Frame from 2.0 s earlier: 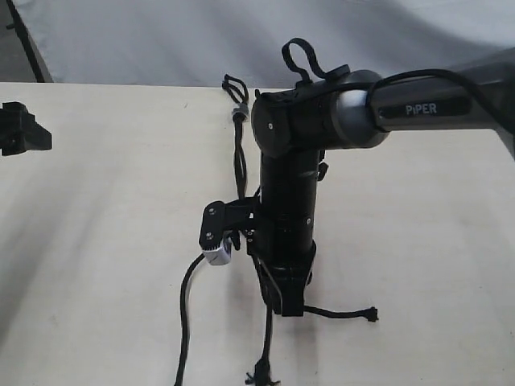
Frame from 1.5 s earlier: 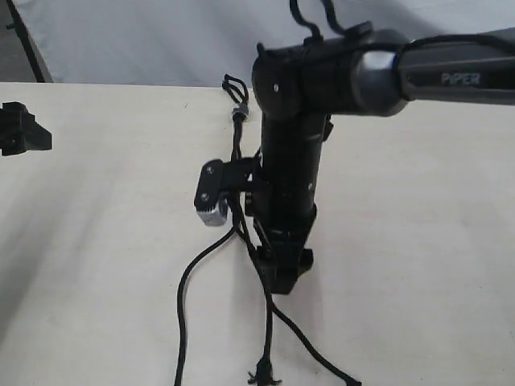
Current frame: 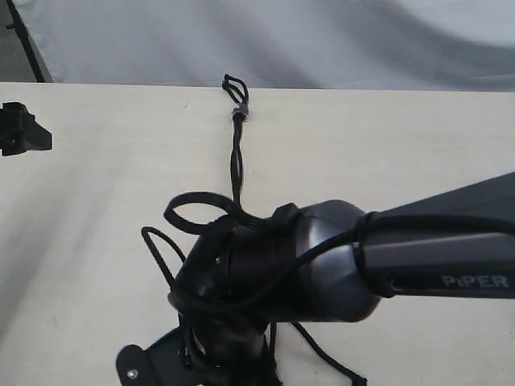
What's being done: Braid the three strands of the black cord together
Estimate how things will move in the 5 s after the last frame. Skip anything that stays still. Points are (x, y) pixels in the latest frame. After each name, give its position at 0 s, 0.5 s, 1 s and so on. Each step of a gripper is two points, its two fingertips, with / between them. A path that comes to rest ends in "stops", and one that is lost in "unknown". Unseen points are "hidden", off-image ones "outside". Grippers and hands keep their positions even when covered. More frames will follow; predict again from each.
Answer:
black three-strand cord: (243, 248) (243, 248) (244, 247) (250, 245) (255, 244) (256, 251) (256, 251) (256, 251) (256, 251) (256, 249) (239, 243)
robot's left gripper: outside/(48, 142) outside/(49, 142) outside/(52, 140) outside/(54, 139) outside/(55, 140) outside/(55, 140) (2, 144)/(58, 138) (3, 144)/(58, 138) (4, 145)/(59, 139) (11, 153)/(64, 146) (11, 153)/(64, 146)
robot's right gripper: outside/(219, 347) (140, 356)/(141, 291) (152, 362)/(179, 303) (197, 334)/(198, 332) (339, 249)/(340, 247) (349, 289)/(366, 243) (311, 243)/(338, 194) (277, 331)/(304, 276) (292, 352)/(325, 302) (312, 379)/(332, 341) (311, 250)/(310, 247)

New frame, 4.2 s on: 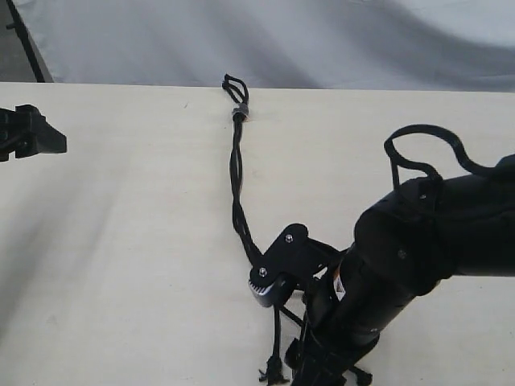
black three-strand cord: (256, 251) (256, 248) (228, 240) (228, 242) (221, 246) (216, 247) stops
robot's left gripper: (8, 152)/(62, 145) (11, 153)/(64, 146) (11, 152)/(64, 146) (11, 152)/(64, 146) (14, 154)/(67, 148) (14, 154)/(67, 148) (15, 153)/(67, 148) (109, 134)/(111, 134) (111, 120)/(111, 121) (57, 71)/(58, 73) outside
robot's right gripper: (300, 374)/(332, 323) (314, 346)/(315, 343) (306, 256)/(305, 253) (285, 302)/(284, 299) (263, 330)/(262, 326) (273, 346)/(259, 281) (233, 251)/(246, 177) (437, 77)/(441, 74) (479, 169)/(480, 168) (499, 184)/(500, 183) (499, 184)/(500, 183)

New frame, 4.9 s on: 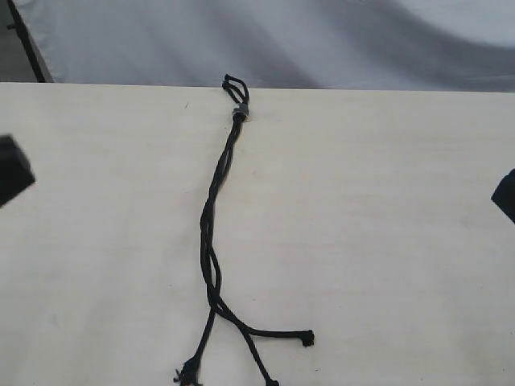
robot's left gripper: (32, 149)/(33, 151) outside outside outside outside stops
robot's right gripper: (499, 184)/(500, 183) (497, 186)/(498, 185) (497, 186)/(498, 185) (497, 186)/(498, 185) (497, 185)/(498, 185) (497, 185)/(498, 185) (426, 297)/(427, 296) (466, 262)/(467, 261) outside outside outside

